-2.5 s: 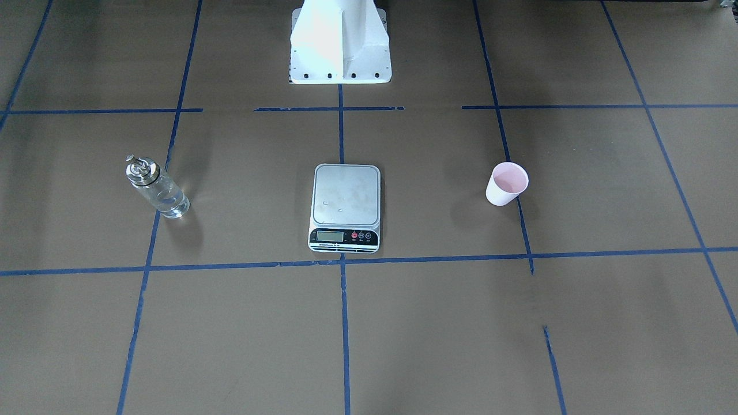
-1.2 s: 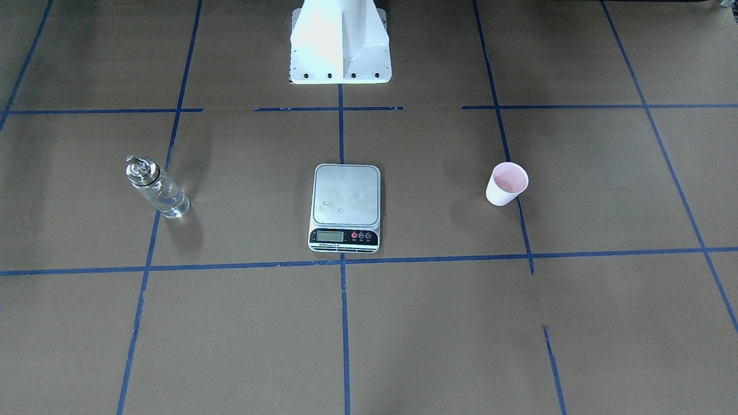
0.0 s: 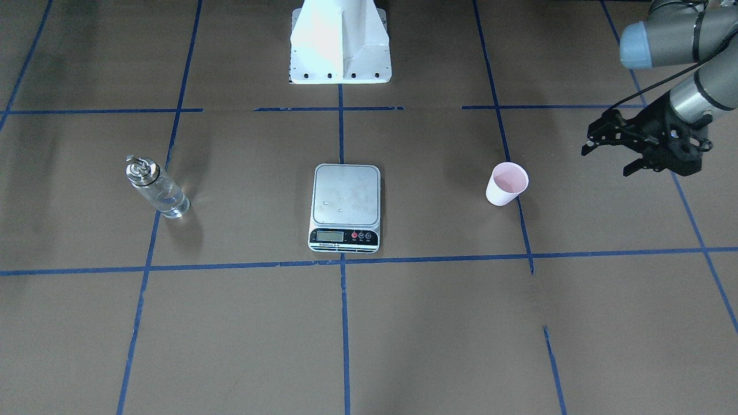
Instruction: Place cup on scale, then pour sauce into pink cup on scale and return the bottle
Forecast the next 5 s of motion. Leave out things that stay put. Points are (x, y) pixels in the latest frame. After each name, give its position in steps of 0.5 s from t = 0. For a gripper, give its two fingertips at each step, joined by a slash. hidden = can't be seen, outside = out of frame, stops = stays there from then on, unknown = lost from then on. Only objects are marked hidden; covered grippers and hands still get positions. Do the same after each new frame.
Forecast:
pink cup: (506, 183) (506, 183) (506, 183) (506, 183) (506, 183) (502, 182) (487, 179) (472, 176) (408, 164) (376, 165) (363, 172)
robot's left gripper: (623, 173)/(584, 153) (556, 170)/(519, 158) (541, 173)/(504, 162) (546, 182)/(512, 174) (542, 188)/(513, 181) (533, 189)/(509, 183) (520, 187)/(510, 185) (493, 179)/(491, 179) (421, 167)/(419, 166) (375, 169)/(374, 168) (361, 181)/(359, 181)

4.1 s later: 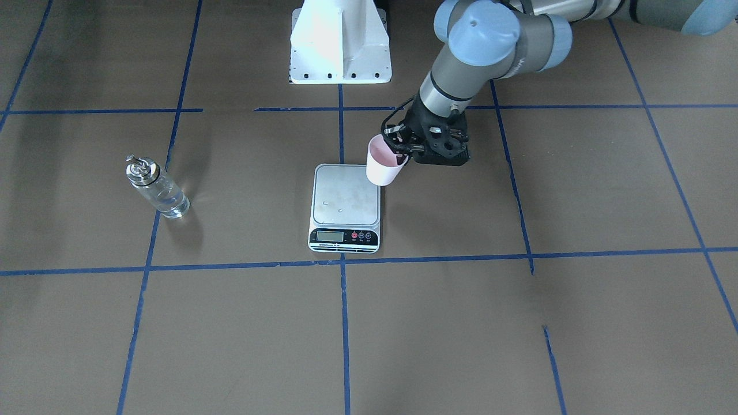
pink cup: (385, 160) (372, 167) (359, 175) (345, 182) stops
robot's left gripper: (402, 163)/(401, 163) (368, 176)/(366, 176) (361, 181)/(359, 181) (362, 181)/(361, 181) (364, 179)/(357, 179) (388, 164)/(358, 162) (442, 182)/(411, 179) (474, 216)/(441, 213) (500, 230)/(467, 227) (530, 237)/(496, 231) (558, 239)/(523, 231)
robot's right gripper: outside outside outside outside outside outside (62, 165)/(24, 183) (154, 138)/(118, 155) (188, 145)/(150, 156) (196, 156)/(155, 163) (190, 171)/(149, 175)

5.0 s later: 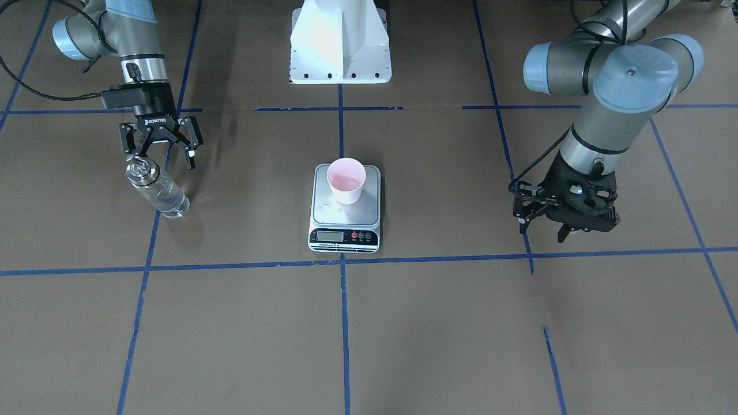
clear glass bottle with metal spout: (159, 189) (159, 189) (159, 189) (159, 189) (159, 189) (161, 190) (162, 190) (164, 190) (174, 189) (189, 187) (210, 184)
robot's right gripper: (190, 170)/(150, 174) (183, 181)/(142, 183) (182, 184)/(140, 185) (187, 188)/(145, 190) (187, 191)/(144, 192) (181, 198)/(139, 198) (186, 204)/(148, 205) (183, 208)/(152, 209) (189, 208)/(156, 209) (214, 206)/(181, 209) (233, 204)/(199, 207)

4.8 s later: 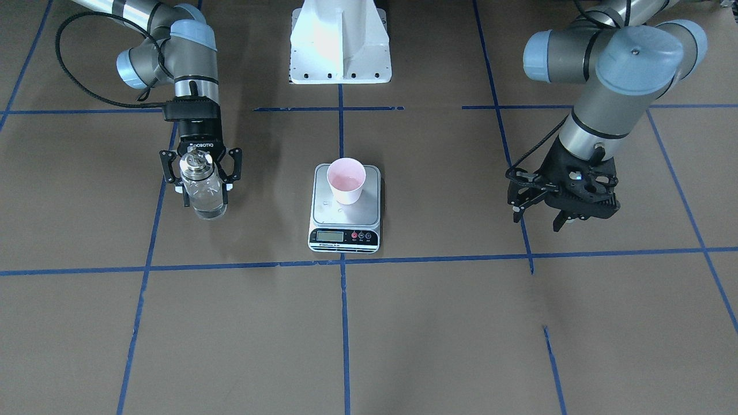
clear glass bottle with metal spout: (203, 184) (225, 183) (246, 182) (268, 181) (265, 180) (264, 180) (263, 179) (263, 179) (262, 180) stops
robot's right gripper: (224, 205)/(190, 207) (252, 204)/(219, 205) (270, 202)/(239, 201) (272, 202)/(245, 198) (263, 201)/(240, 193) (262, 200)/(244, 192) (261, 200)/(246, 191) (258, 200)/(247, 189) (254, 201)/(246, 191) (248, 204)/(244, 193) (245, 203)/(244, 192)

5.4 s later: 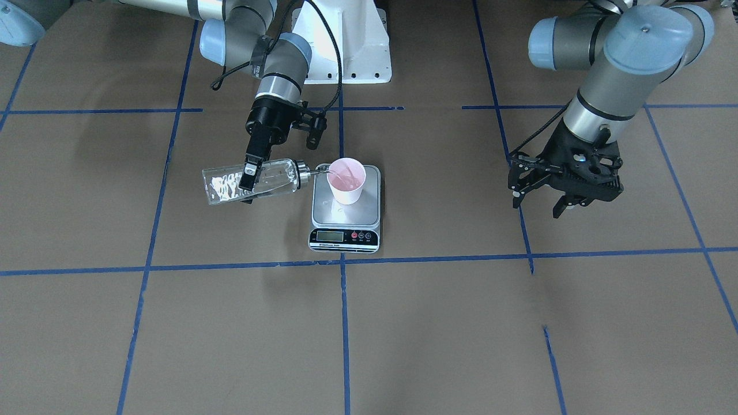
clear glass bottle with metal spout: (257, 181) (258, 179) (258, 176) (258, 174) (260, 173) (263, 171) (265, 170) (231, 170) (193, 171) (166, 177) (153, 188)
robot's right gripper: (244, 202)/(244, 191) (244, 202)/(245, 190) (245, 200)/(245, 188) (248, 197)/(244, 184) (251, 197)/(241, 185) (262, 196)/(243, 187) (275, 193)/(246, 188) (248, 188)/(214, 189) (205, 189)/(172, 192) (185, 199)/(153, 200) (173, 208)/(142, 209)

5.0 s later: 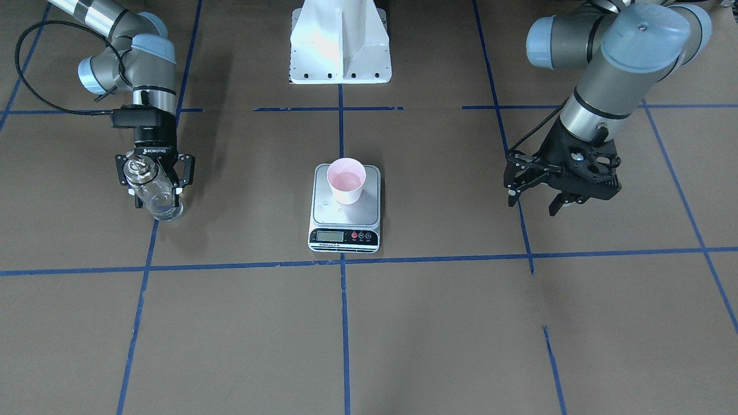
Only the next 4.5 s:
robot's right gripper: (174, 208)/(142, 208) (171, 209)/(140, 210) (170, 209)/(139, 209) (177, 204)/(133, 205) (175, 201)/(132, 203) (181, 190)/(138, 193) (180, 177)/(136, 181) (170, 160)/(126, 164) (145, 150)/(101, 154) (120, 156)/(75, 160)

